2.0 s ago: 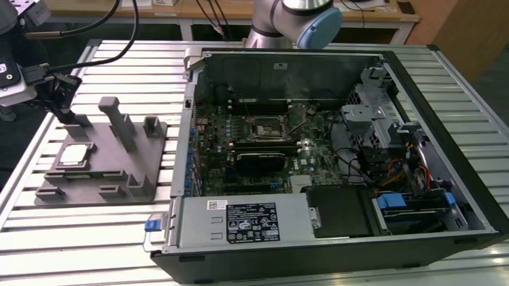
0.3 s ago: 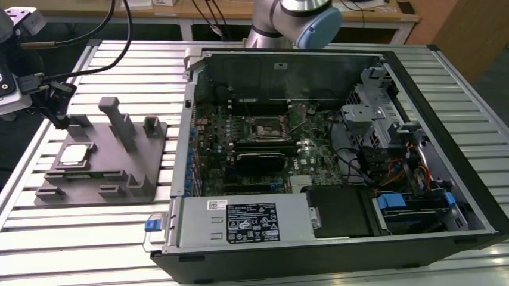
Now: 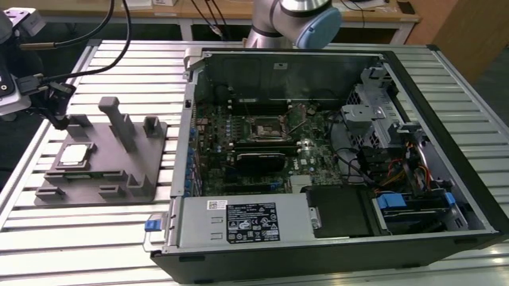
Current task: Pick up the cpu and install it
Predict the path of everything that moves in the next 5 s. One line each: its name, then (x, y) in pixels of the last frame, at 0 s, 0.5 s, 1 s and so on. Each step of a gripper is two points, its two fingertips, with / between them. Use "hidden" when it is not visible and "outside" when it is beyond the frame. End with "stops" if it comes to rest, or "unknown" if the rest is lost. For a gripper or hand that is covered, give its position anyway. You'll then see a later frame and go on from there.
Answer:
gripper: (70, 132)/(70, 132) (69, 134)/(69, 134) (68, 135)/(68, 135) (67, 136)/(67, 136) (66, 137)/(66, 137) (65, 138)/(65, 138) (65, 140)/(64, 140) (66, 142)/(66, 142) (68, 144)/(68, 144) (70, 147)/(69, 147) (71, 149)/(71, 149)

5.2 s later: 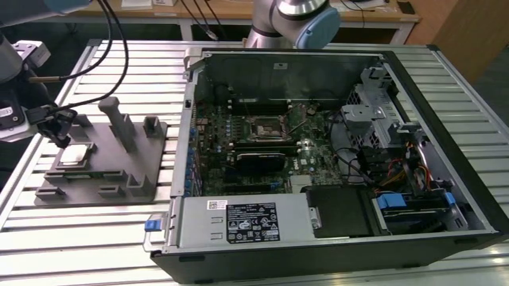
gripper: (71, 149)/(71, 149) (73, 151)/(73, 151) (76, 153)/(76, 153) (78, 154)/(77, 154) (78, 156)/(77, 156) (78, 157)/(77, 157) (78, 157)/(77, 157) (83, 157)/(73, 157) (86, 157)/(69, 156) stops

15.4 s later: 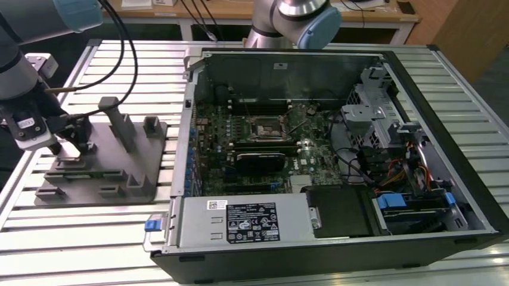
silver CPU chip: (71, 149) (69, 147) (67, 145) (65, 143) (64, 142) (63, 141) (61, 139) (60, 137) (59, 136) stops
gripper: (89, 155)/(67, 156) (88, 154)/(65, 154) (86, 152)/(64, 153) (85, 151)/(62, 151) (84, 149)/(61, 149) (83, 148)/(60, 148) (82, 147)/(59, 147) (81, 145)/(57, 146) (80, 144)/(56, 144) stops

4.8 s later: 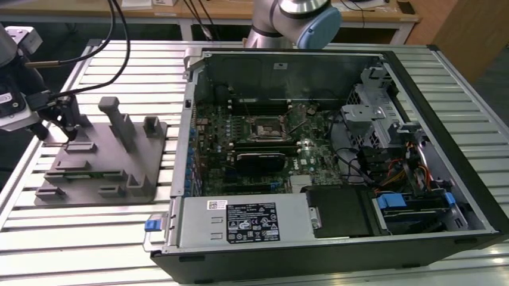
silver CPU chip: (56, 133) (55, 132) (54, 131) (53, 130) (51, 128) (50, 127) (47, 124) (45, 122) (43, 120) (42, 118) (40, 116)
gripper: (78, 142)/(54, 142) (77, 141)/(53, 141) (76, 140)/(52, 140) (75, 138)/(50, 138) (73, 136)/(49, 136) (72, 134)/(47, 134) (70, 132)/(45, 132) (68, 130)/(43, 130) (67, 128)/(42, 129) (66, 126)/(40, 127) (64, 125)/(38, 125)

